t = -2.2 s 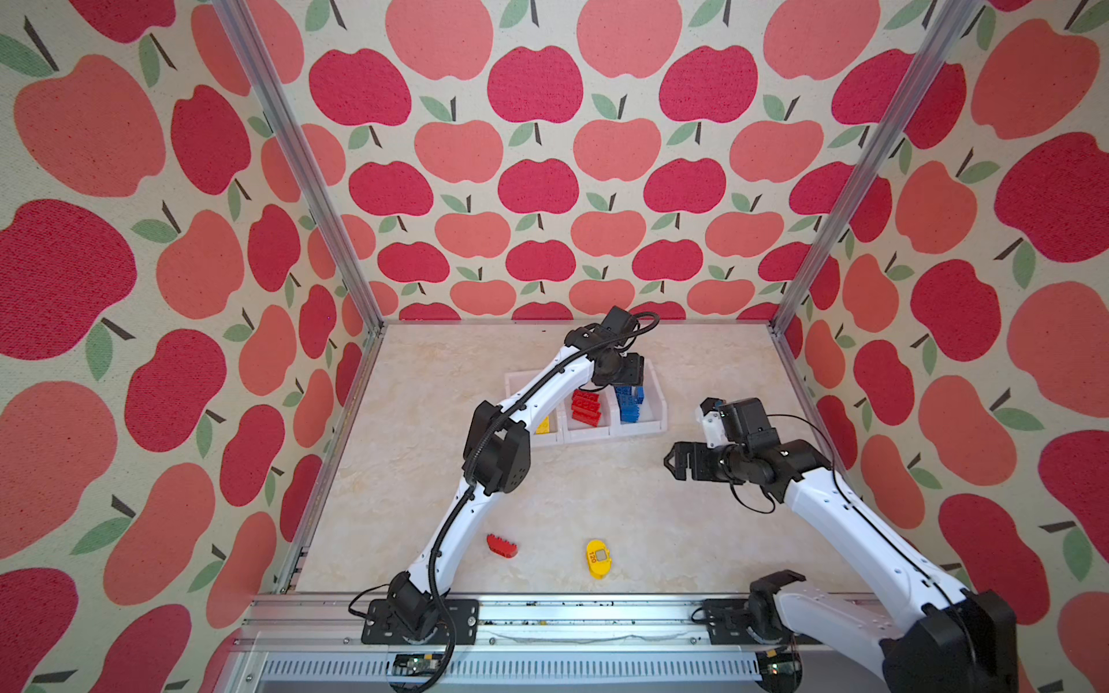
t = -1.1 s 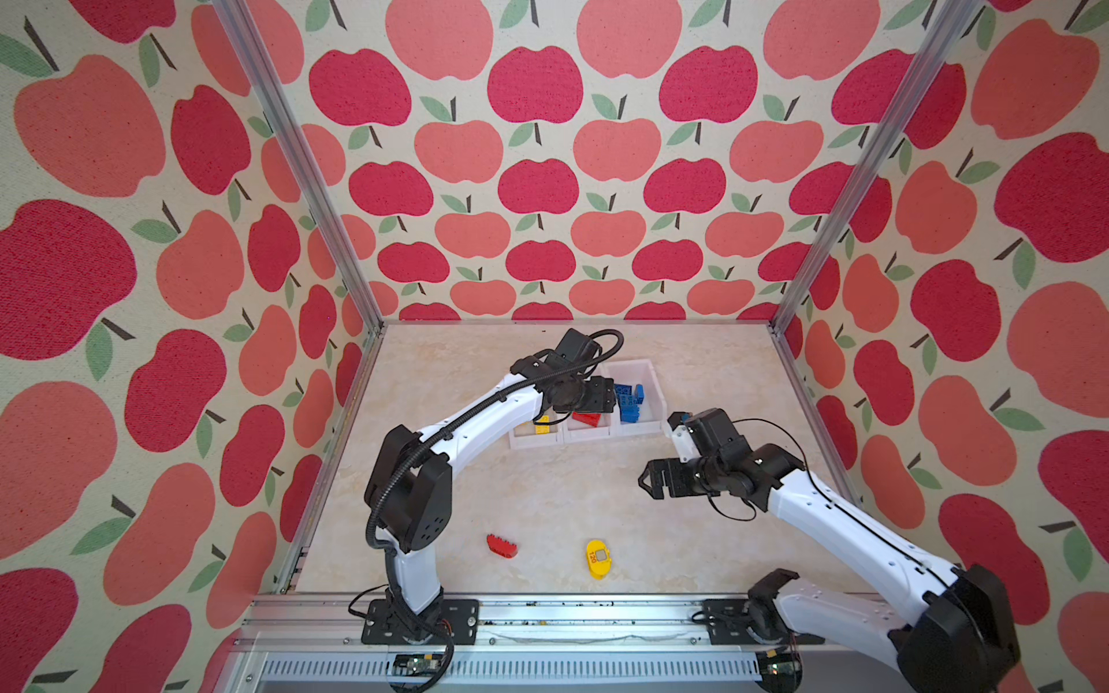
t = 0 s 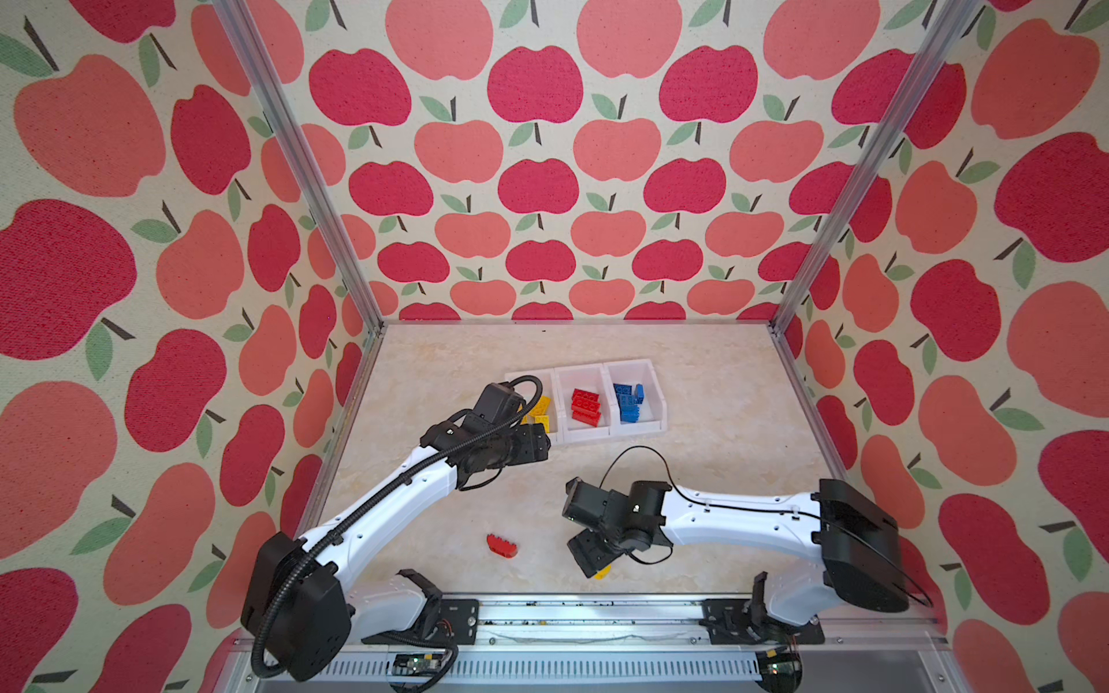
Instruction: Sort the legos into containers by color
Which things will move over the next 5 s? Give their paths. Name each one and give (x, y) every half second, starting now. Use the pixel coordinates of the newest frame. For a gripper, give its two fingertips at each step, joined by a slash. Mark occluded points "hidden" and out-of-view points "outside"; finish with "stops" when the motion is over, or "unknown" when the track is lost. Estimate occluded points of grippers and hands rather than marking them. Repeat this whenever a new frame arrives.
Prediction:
rounded yellow lego: (598, 558) hidden (603, 558) (596, 523) (578, 462) (551, 411) (541, 399) (535, 400) stops
left gripper: (548, 459)/(544, 438) (538, 467)/(533, 446) (530, 472)/(525, 450) (524, 476)/(518, 454) (518, 482)/(511, 460) (512, 488)/(504, 465) (509, 491)/(500, 468) (508, 494)/(497, 472) (508, 497)/(496, 475) (513, 509)/(496, 489) (510, 538)/(491, 526)
right gripper: (579, 554)/(601, 572) (584, 558)/(608, 564) (590, 561)/(612, 556) (585, 526)/(608, 519) (568, 464)/(589, 458) (544, 412)/(561, 407) (533, 400)/(551, 396) (528, 395)/(550, 394) (533, 398)/(553, 400) (556, 416)/(574, 424) (579, 439)/(595, 452)

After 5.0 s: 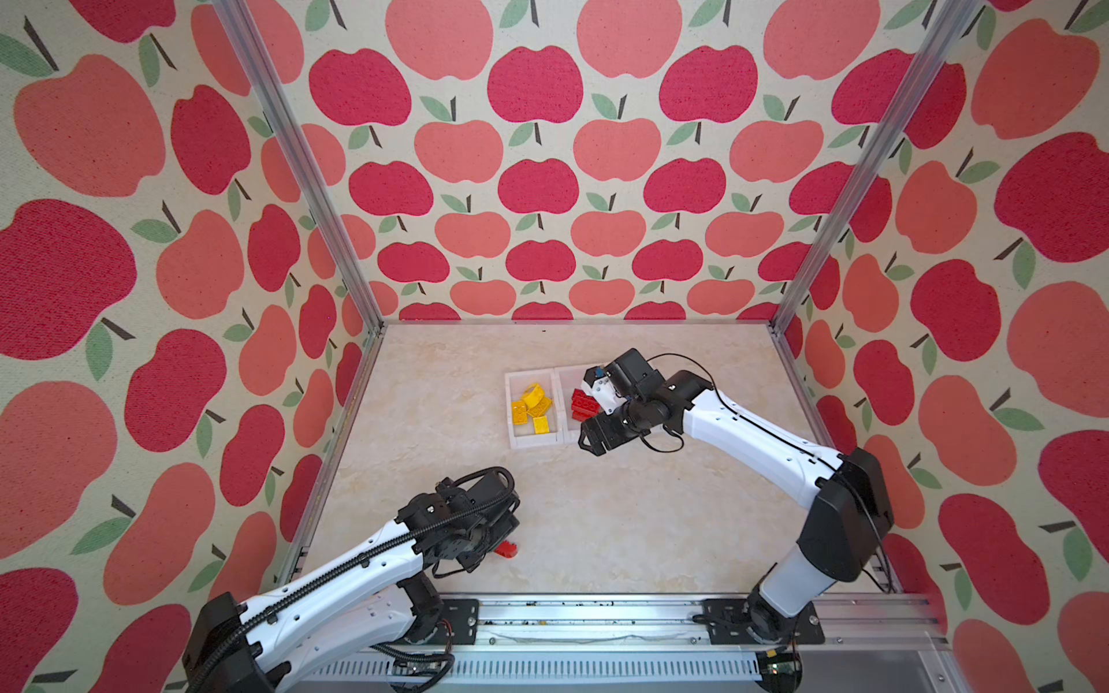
red lego brick: (501, 546) (501, 546) (503, 546) (509, 536) (532, 491) (562, 421) (577, 392) stops
left gripper: (509, 541)/(490, 528) (496, 552)/(499, 533) (493, 557)/(504, 536) (500, 547)/(511, 528) (524, 499)/(534, 482) (557, 428)/(566, 412) (573, 398)/(581, 384) (578, 388)/(588, 374) (577, 388)/(591, 373) (584, 389)/(587, 370) (552, 410)/(550, 387)
right gripper: (580, 440)/(596, 454) (598, 448)/(614, 462) (612, 455)/(627, 469) (622, 462)/(638, 476) (636, 473)/(650, 489) (638, 473)/(653, 488) (638, 468)/(652, 483) (639, 465)/(652, 482) (639, 464)/(652, 482) (642, 461)/(654, 478) (659, 435)/(669, 452)

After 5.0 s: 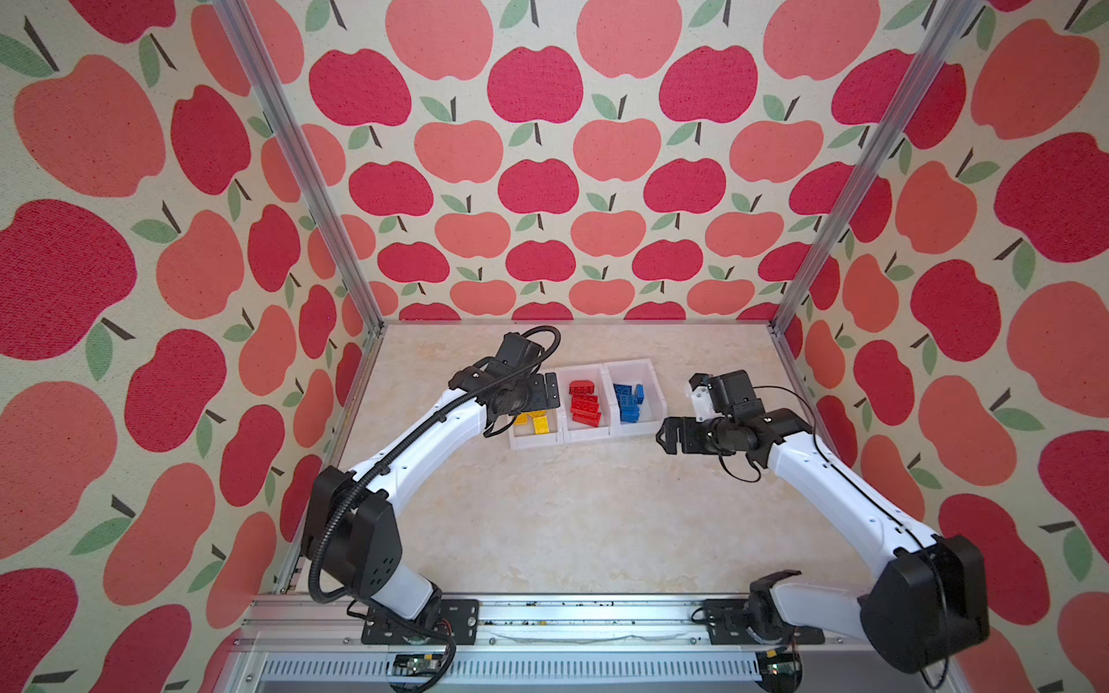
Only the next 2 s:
left gripper: (556, 409)/(554, 386) (485, 426)/(480, 404) (463, 438)/(455, 413) (450, 439)/(444, 413) (450, 437)/(444, 411)
right gripper: (657, 437)/(667, 454) (691, 407)/(697, 430) (703, 414)/(703, 439) stops

